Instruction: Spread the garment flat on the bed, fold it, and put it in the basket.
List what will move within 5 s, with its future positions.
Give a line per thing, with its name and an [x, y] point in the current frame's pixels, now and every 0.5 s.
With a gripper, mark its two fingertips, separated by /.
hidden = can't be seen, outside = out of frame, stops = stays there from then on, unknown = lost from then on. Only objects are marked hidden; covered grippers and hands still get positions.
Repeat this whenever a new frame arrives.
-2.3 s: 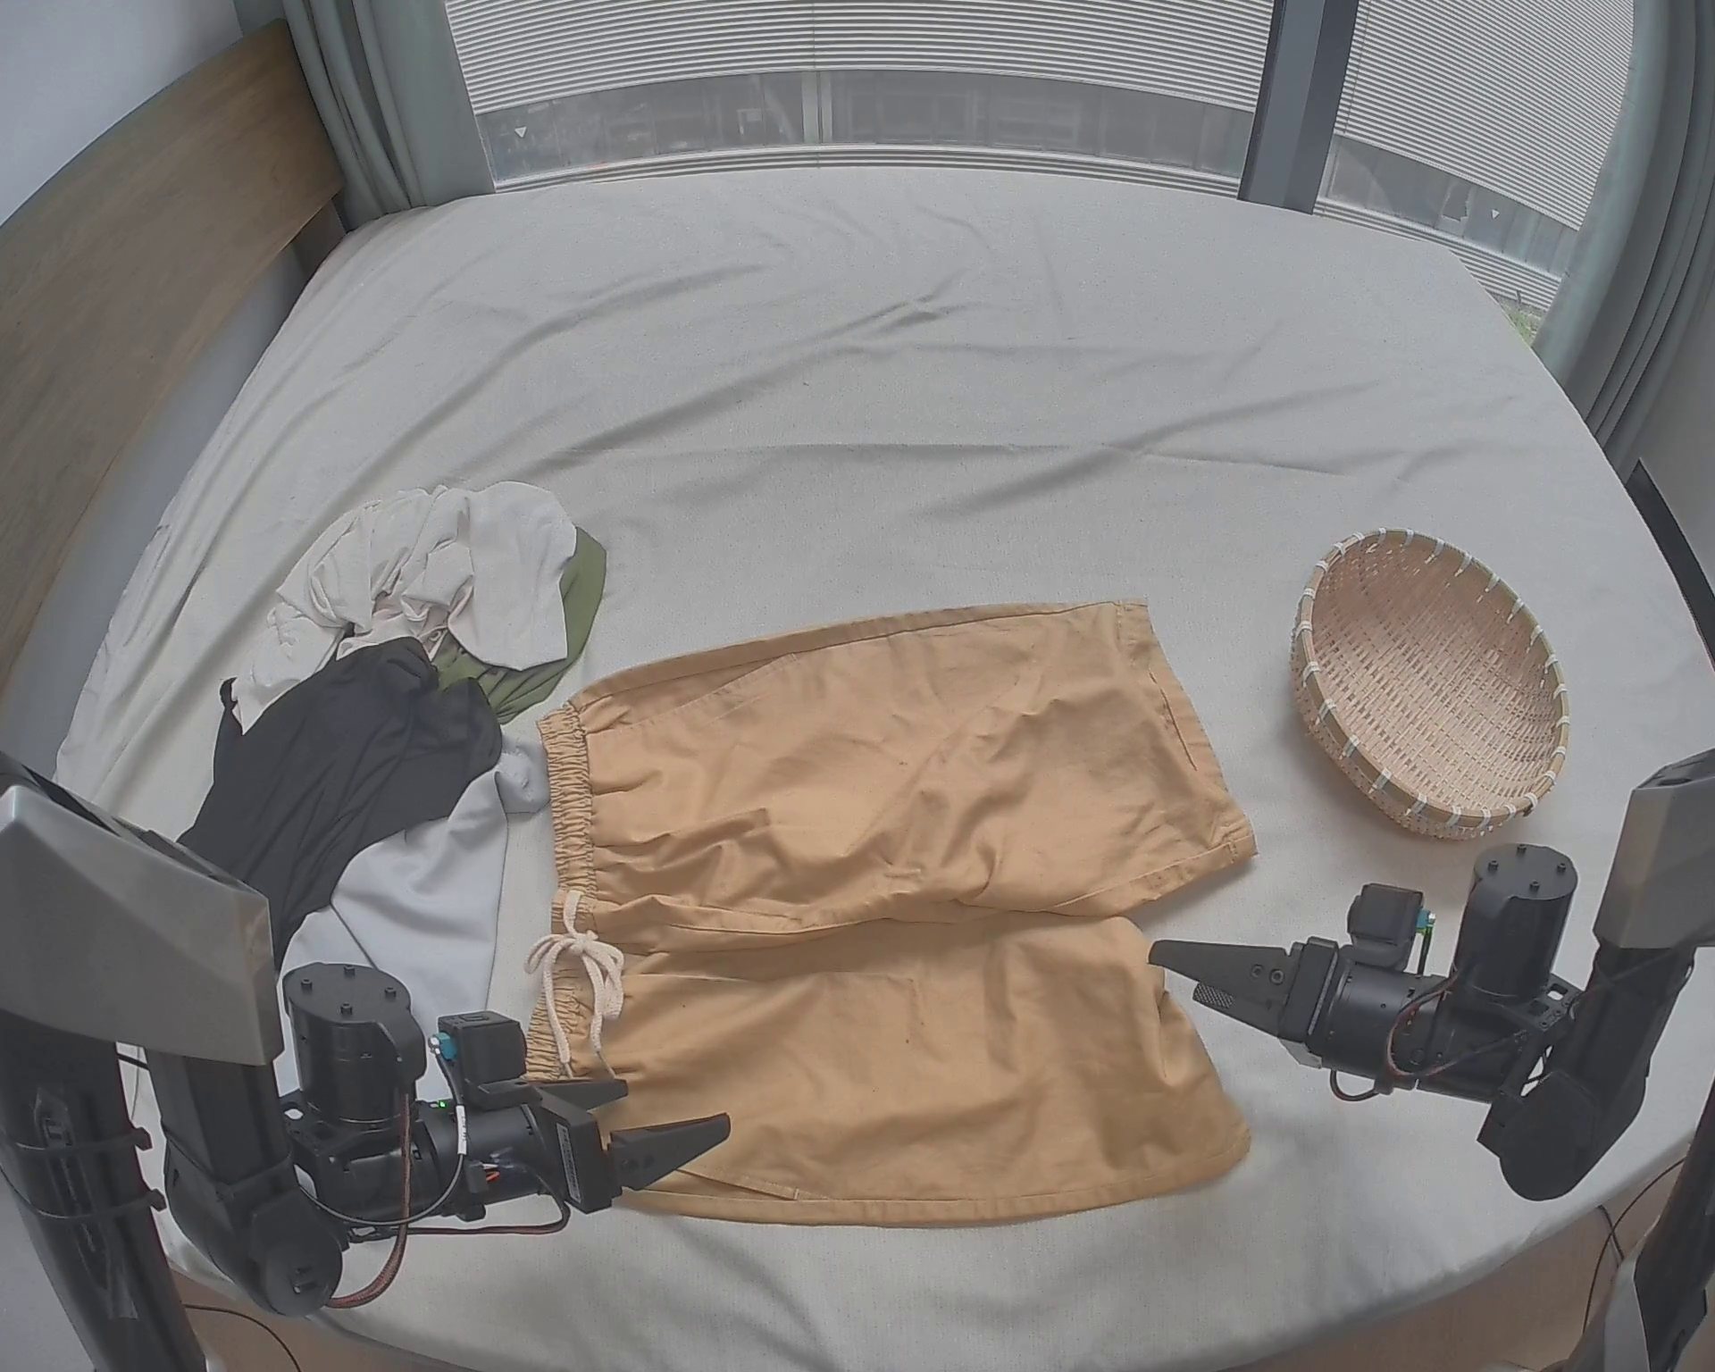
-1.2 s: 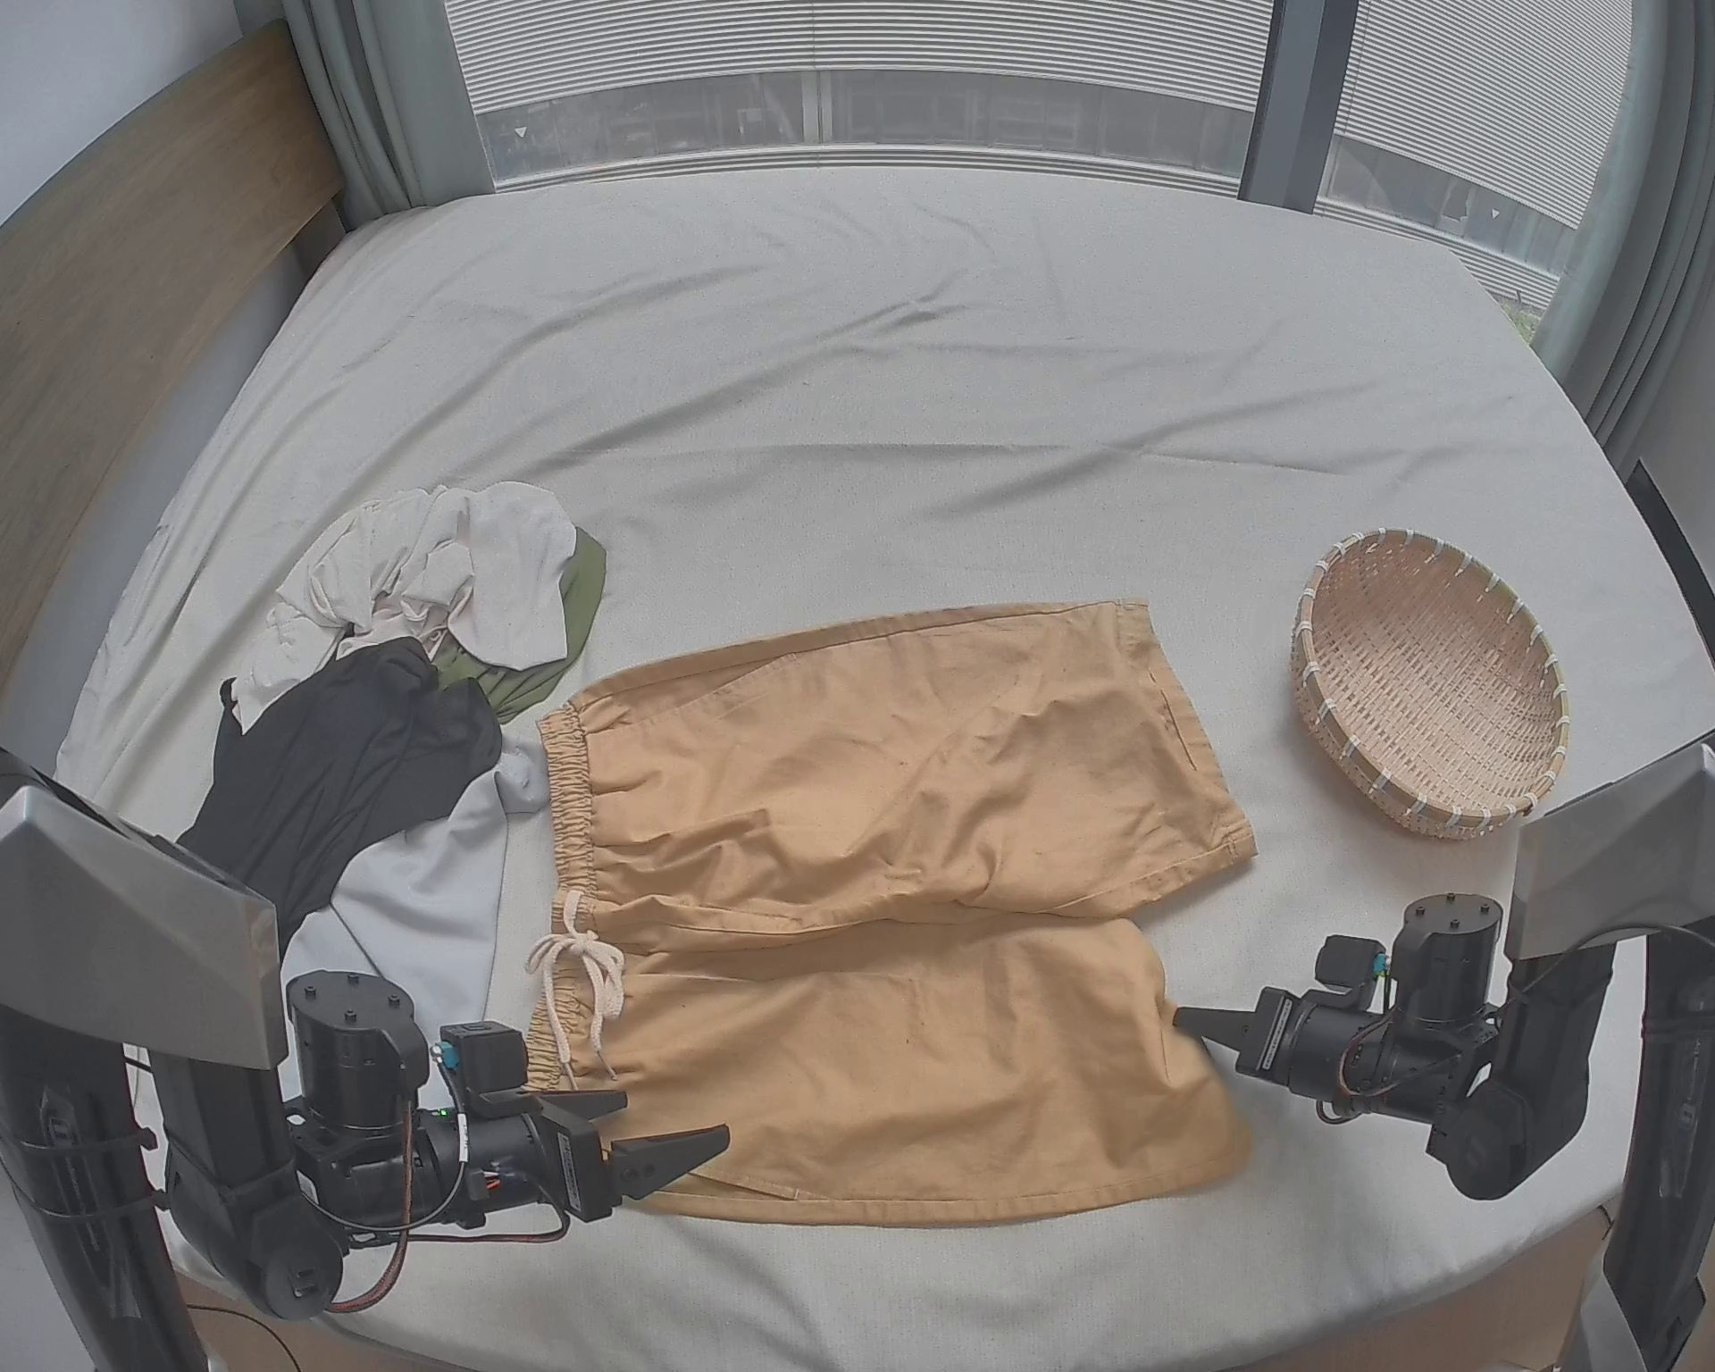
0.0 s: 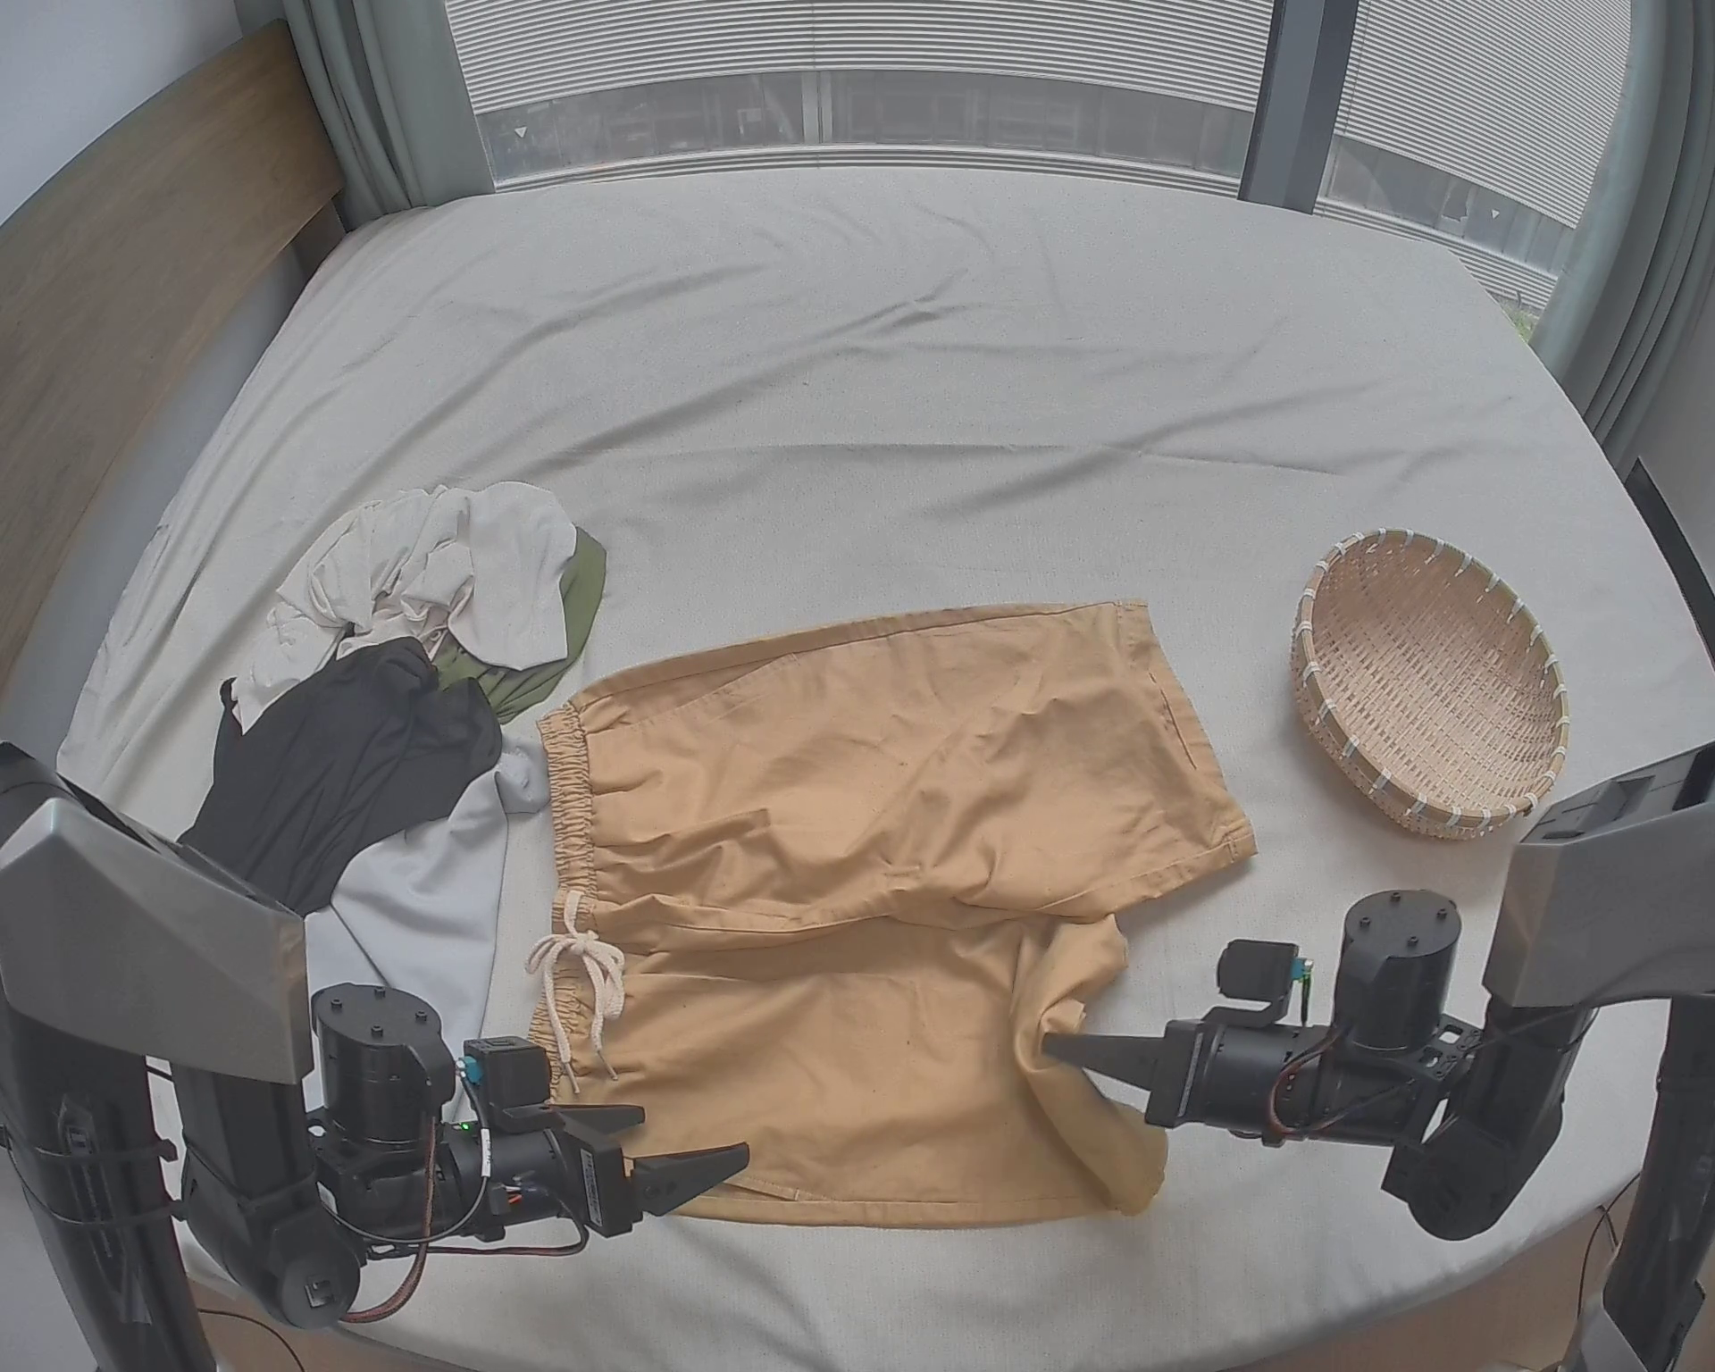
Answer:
robot's right gripper: [1042, 1040]/[1045, 1040] [1007, 1045]/[1074, 1043] [1047, 973]/[1115, 983] [1046, 927]/[1113, 938] [1048, 923]/[1109, 931] [1125, 841]/[1160, 874] [1189, 916]/[1249, 922] [1151, 1055]/[1219, 1051] [1120, 1069]/[1167, 1063] [1188, 1025]/[1192, 1025] [1270, 860]/[1274, 861]

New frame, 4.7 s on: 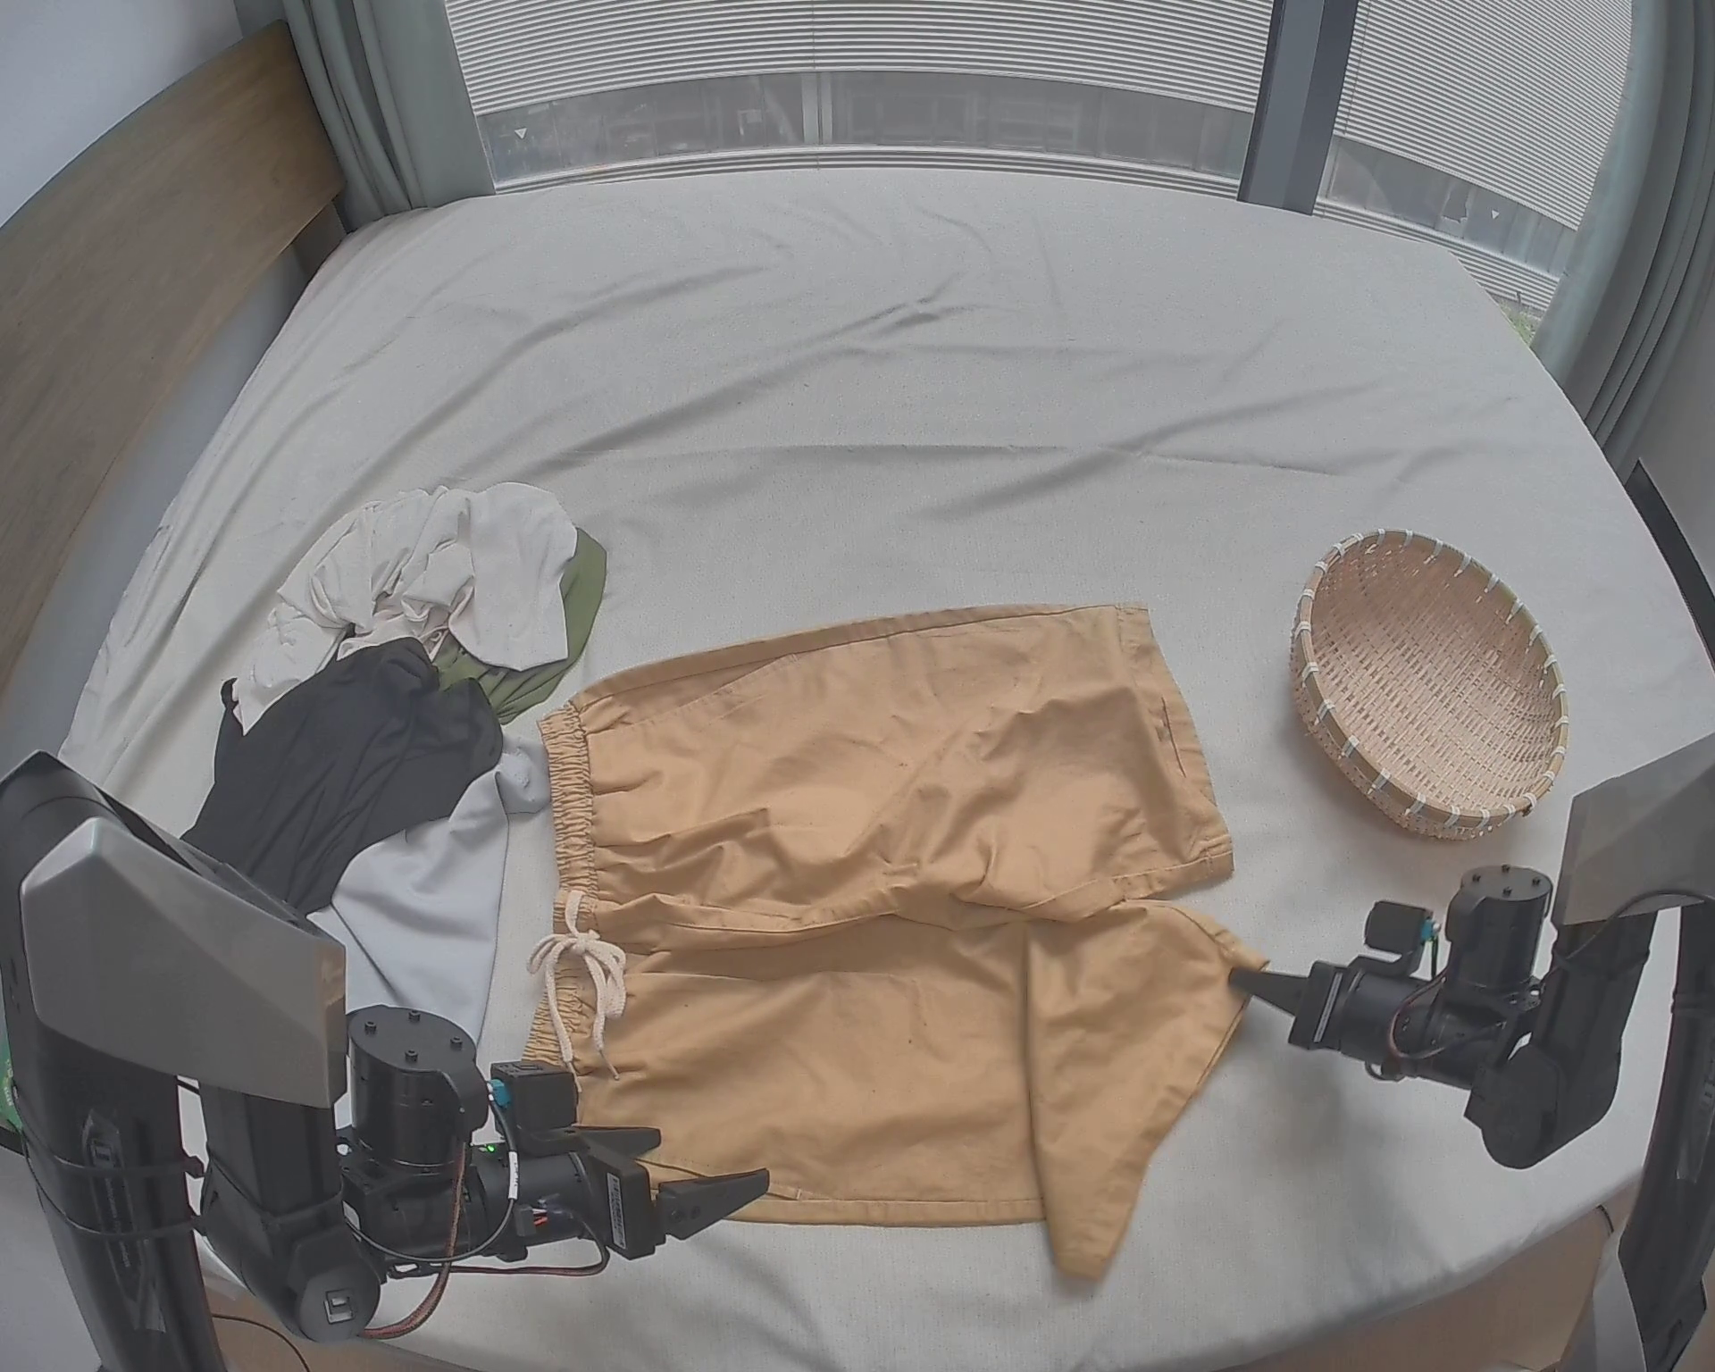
robot's left gripper: [658, 1136]/[762, 1179] [659, 1140]/[762, 1183] [623, 1126]/[727, 1166] [493, 1054]/[591, 1070] [485, 1123]/[579, 1129] [508, 1119]/[601, 1129] [551, 1142]/[559, 1142] [508, 1130]/[598, 1134] [539, 1129]/[559, 1130] stops
robot's right gripper: [1246, 950]/[1250, 950] [1274, 839]/[1277, 840] [1239, 880]/[1305, 894] [1245, 950]/[1313, 954] [1224, 958]/[1295, 956] [1223, 958]/[1294, 955] [1223, 974]/[1295, 971] [1222, 978]/[1294, 975] [1222, 988]/[1294, 984] [1203, 1072]/[1280, 1063] [1183, 1154]/[1269, 1146]

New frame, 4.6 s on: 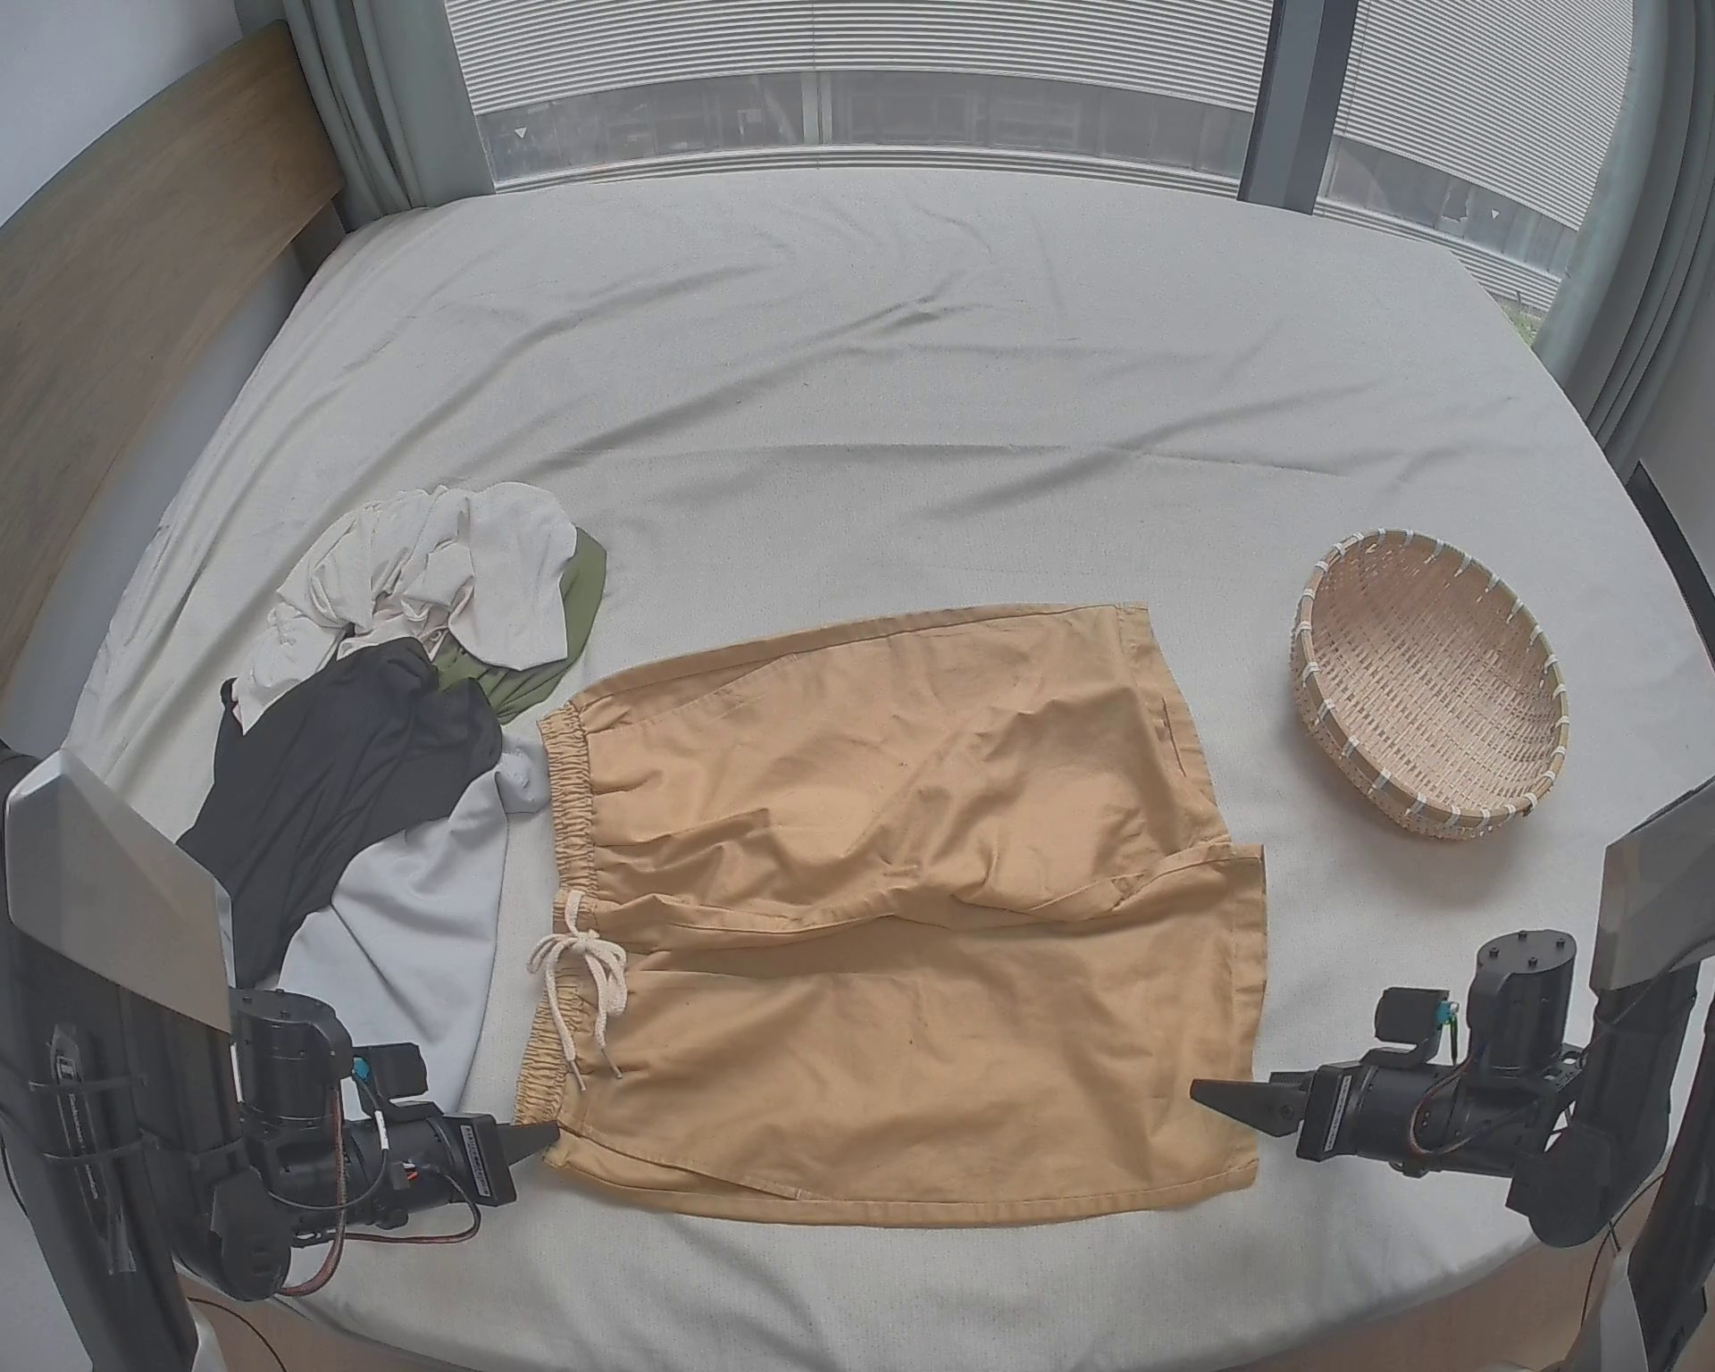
tan drawstring shorts: [900, 919] [900, 919] [900, 920] [900, 921] [900, 919] [900, 919] [900, 914] [900, 900] [902, 930] [903, 959] [894, 946]
robot's left gripper: [548, 1130]/[555, 1131] [549, 1131]/[556, 1131] [549, 1129]/[556, 1129] [548, 1129]/[556, 1129] [548, 1129]/[555, 1129] [547, 1129]/[555, 1129] [551, 1115]/[559, 1116] [519, 1085]/[525, 1085] [541, 1109]/[548, 1109] [518, 1188]/[525, 1189] [515, 1178]/[522, 1180]
robot's right gripper: [1194, 1090]/[1272, 1080] [1185, 1159]/[1271, 1151] [1198, 1165]/[1223, 1163] [1243, 1125]/[1248, 1125] [1193, 1135]/[1274, 1131] [1224, 1144]/[1229, 1143] [1239, 1106]/[1244, 1107] [1306, 1057]/[1310, 1057] [1292, 1101]/[1297, 1101] [1297, 1172]/[1301, 1172] [1311, 1070]/[1315, 1069]

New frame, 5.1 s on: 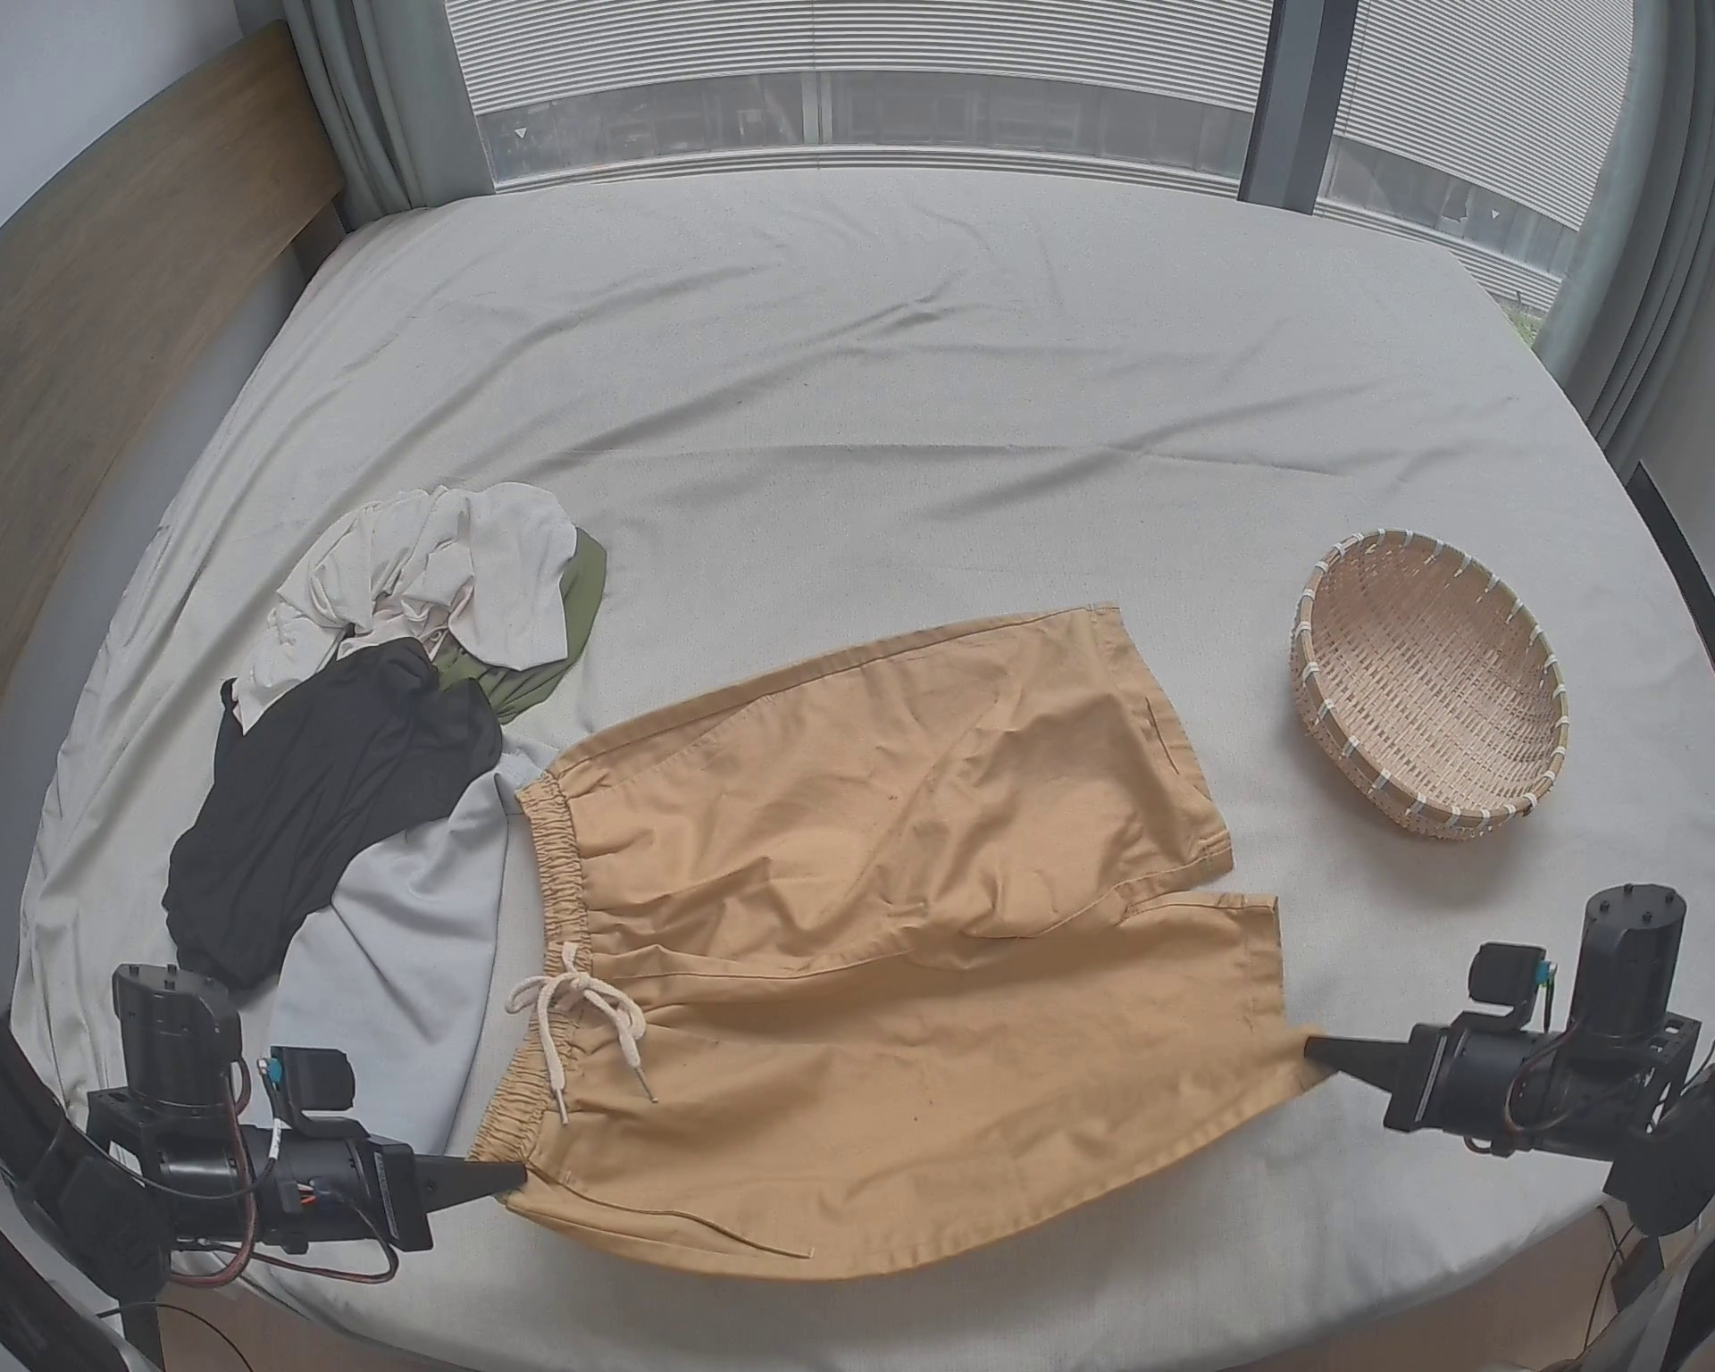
tan drawstring shorts: [892, 943] [888, 885] [914, 832] [913, 813] [908, 803] stops
robot's left gripper: [514, 1159]/[520, 1160] [500, 1016]/[505, 1016] [507, 964]/[512, 961] [502, 911]/[507, 907] [515, 866]/[520, 861] [533, 846]/[537, 840] [530, 839]/[535, 834] [496, 855]/[555, 787] [519, 901]/[581, 837] [575, 1012]/[653, 992] [588, 1028]/[669, 1012]
robot's right gripper: [1315, 1017]/[1319, 1017] [1322, 795]/[1324, 797] [1294, 653]/[1297, 656] [1257, 600]/[1260, 603] [1222, 578]/[1225, 580] [1209, 572]/[1212, 575] [1195, 562]/[1198, 565] [1177, 521]/[1226, 560] [1172, 656]/[1233, 703] [1200, 834]/[1265, 875] [1151, 854]/[1221, 894]

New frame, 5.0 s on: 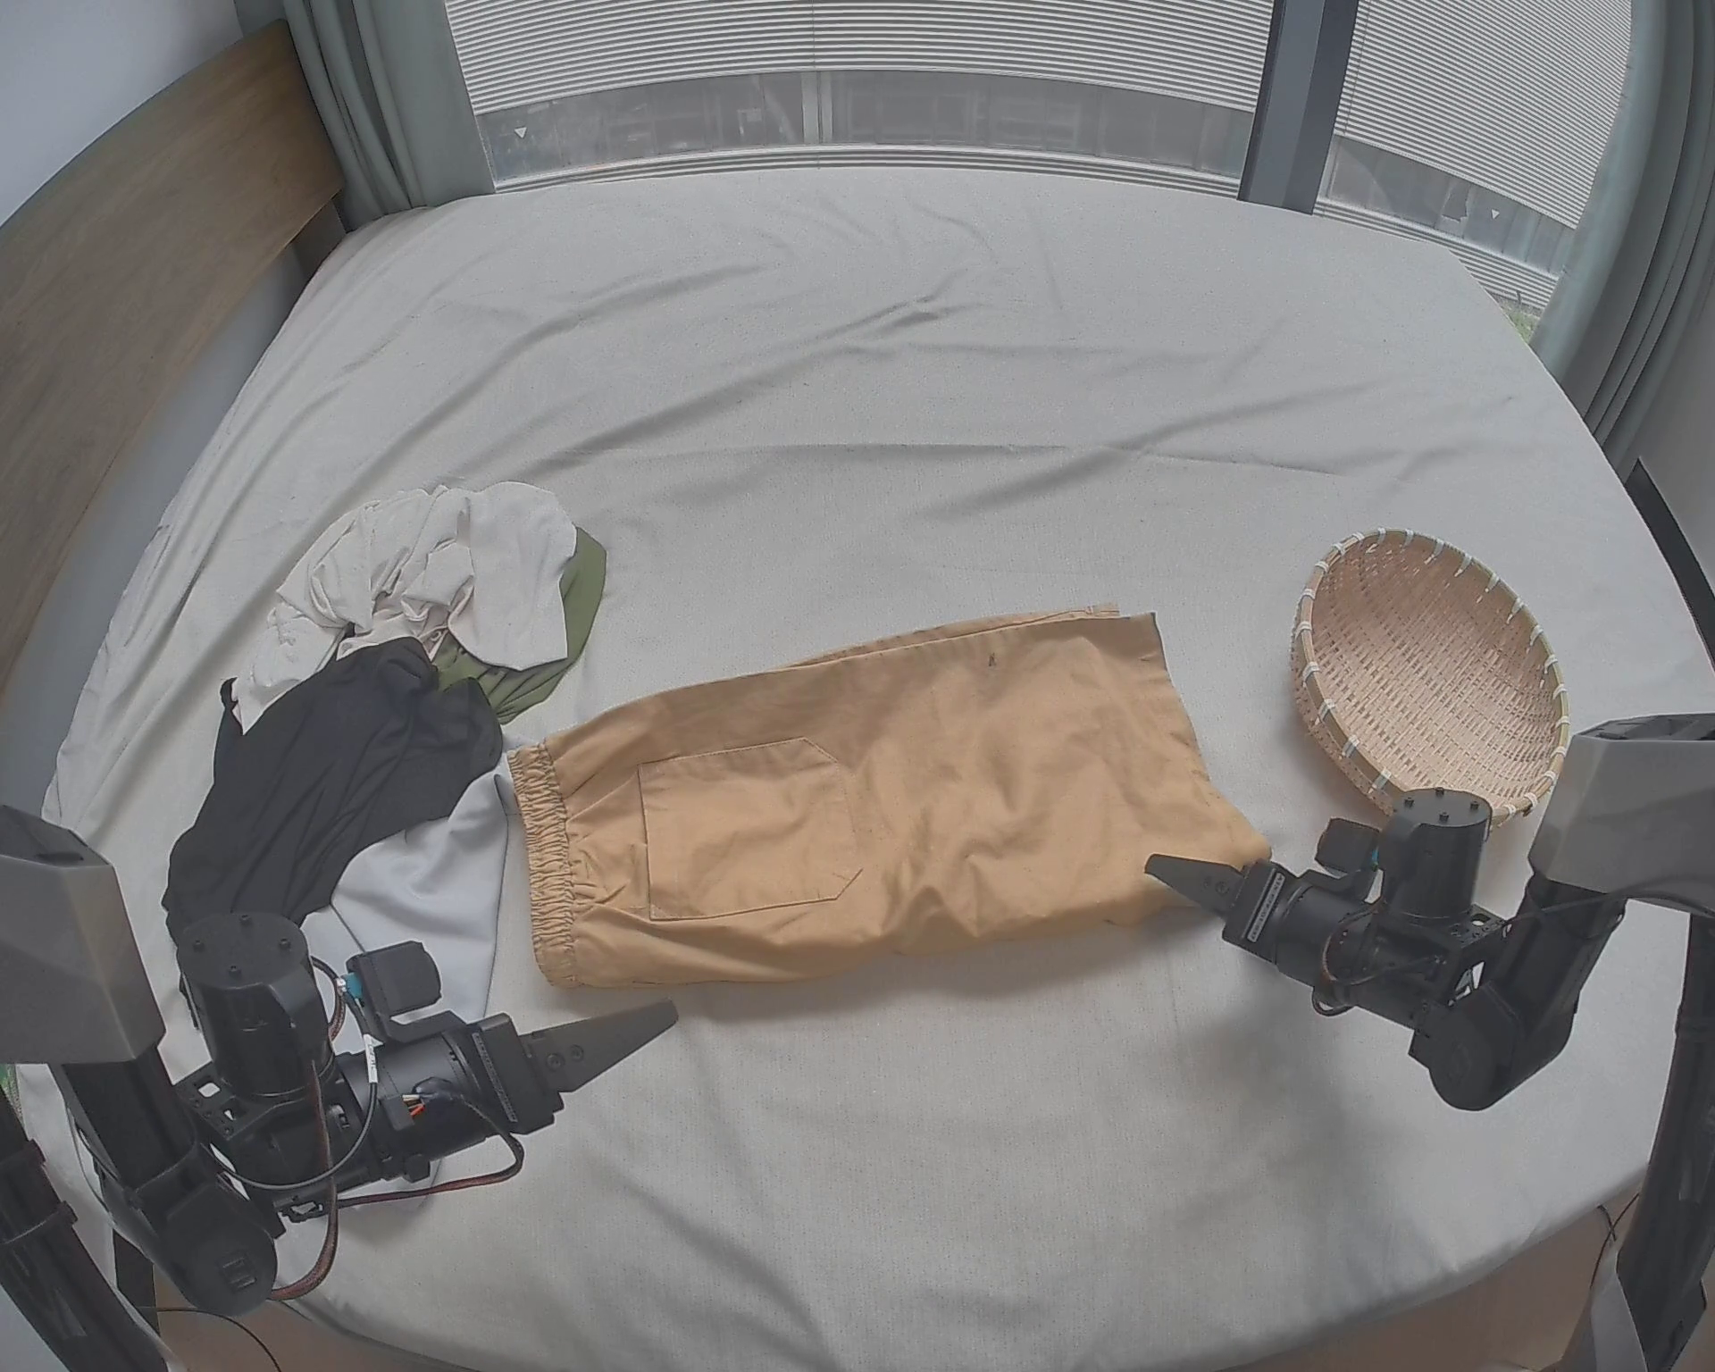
tan drawstring shorts: [895, 804] [896, 805] [897, 806] [920, 819] [991, 876] [1020, 900] [1026, 905] [1026, 907] [1007, 918] [919, 961] [877, 976]
robot's left gripper: [588, 1028]/[669, 1012] [587, 1031]/[669, 1016] [577, 1024]/[661, 1006] [551, 1020]/[637, 990] [552, 1016]/[638, 984] [587, 998]/[673, 964] [625, 983]/[709, 950] [689, 952]/[757, 917] [705, 957]/[717, 951] [555, 1010]/[566, 1005] [581, 986]/[591, 983]
robot's right gripper: [1151, 854]/[1221, 894] [1105, 779]/[1169, 827] [1109, 809]/[1121, 819] [1152, 825]/[1156, 828] [1246, 916]/[1251, 919] [1243, 931]/[1307, 956] [1330, 886]/[1394, 928] [1343, 809]/[1393, 846] [1319, 824]/[1370, 856] [1283, 861]/[1337, 887] [1237, 878]/[1294, 896]

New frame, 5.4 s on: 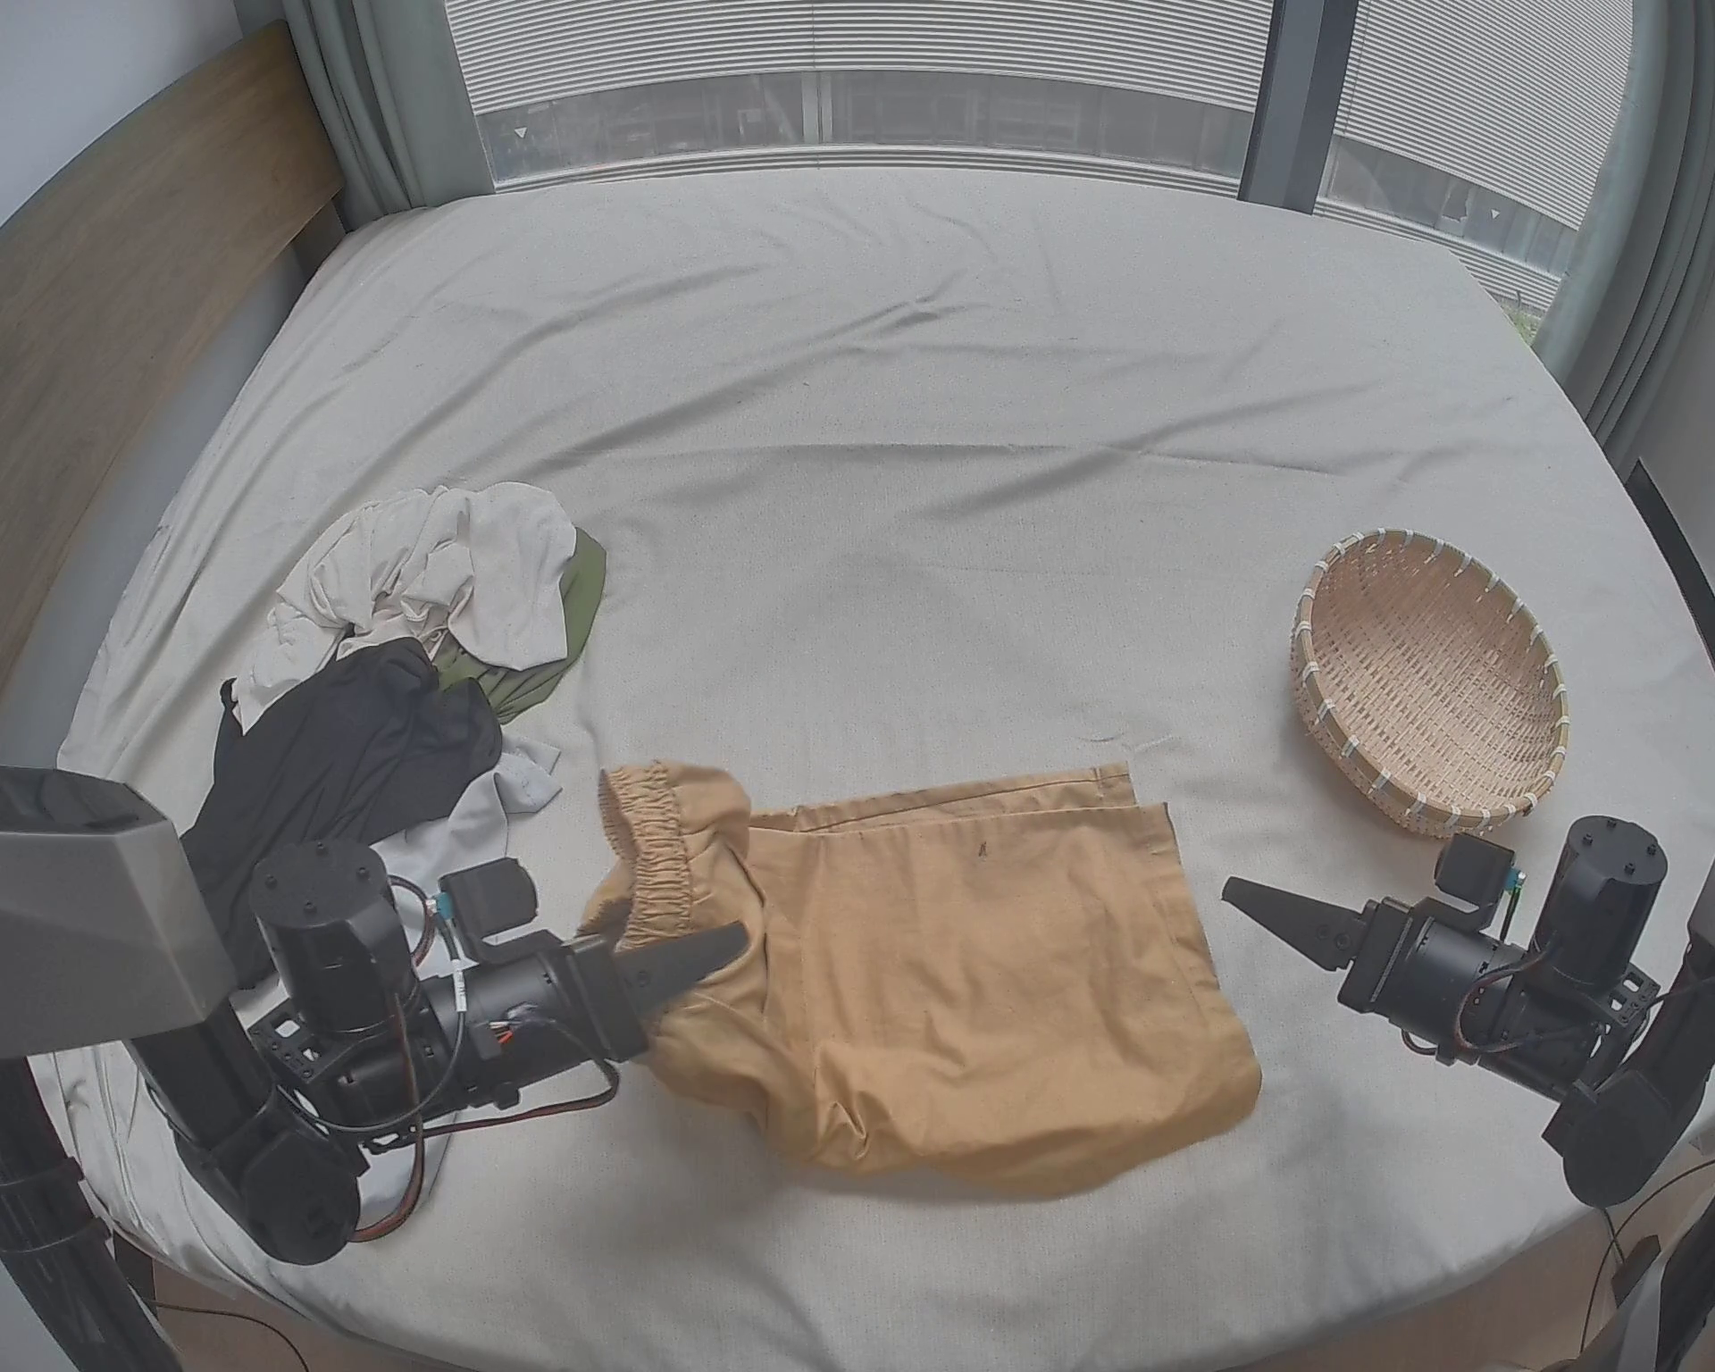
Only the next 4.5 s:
tan drawstring shorts: [935, 970] [1008, 967] [1014, 973] [1021, 978] [1030, 983] stops
robot's left gripper: [744, 929]/[755, 928] [961, 924]/[975, 926] [1035, 954]/[1049, 957] [990, 943]/[1092, 953] [996, 981]/[1102, 999] [878, 991]/[988, 998] [735, 1026]/[842, 1028] [714, 1022]/[820, 1025] [692, 1031]/[798, 1033] [643, 1048]/[749, 1058]
robot's right gripper: [1236, 878]/[1292, 897] [1243, 863]/[1294, 893] [1247, 859]/[1297, 890] [1247, 861]/[1297, 892] [1232, 889]/[1286, 919] [1187, 919]/[1244, 942] [1073, 908]/[1140, 921] [1097, 863]/[1177, 885] [1114, 874]/[1195, 899] [1191, 910]/[1270, 933]

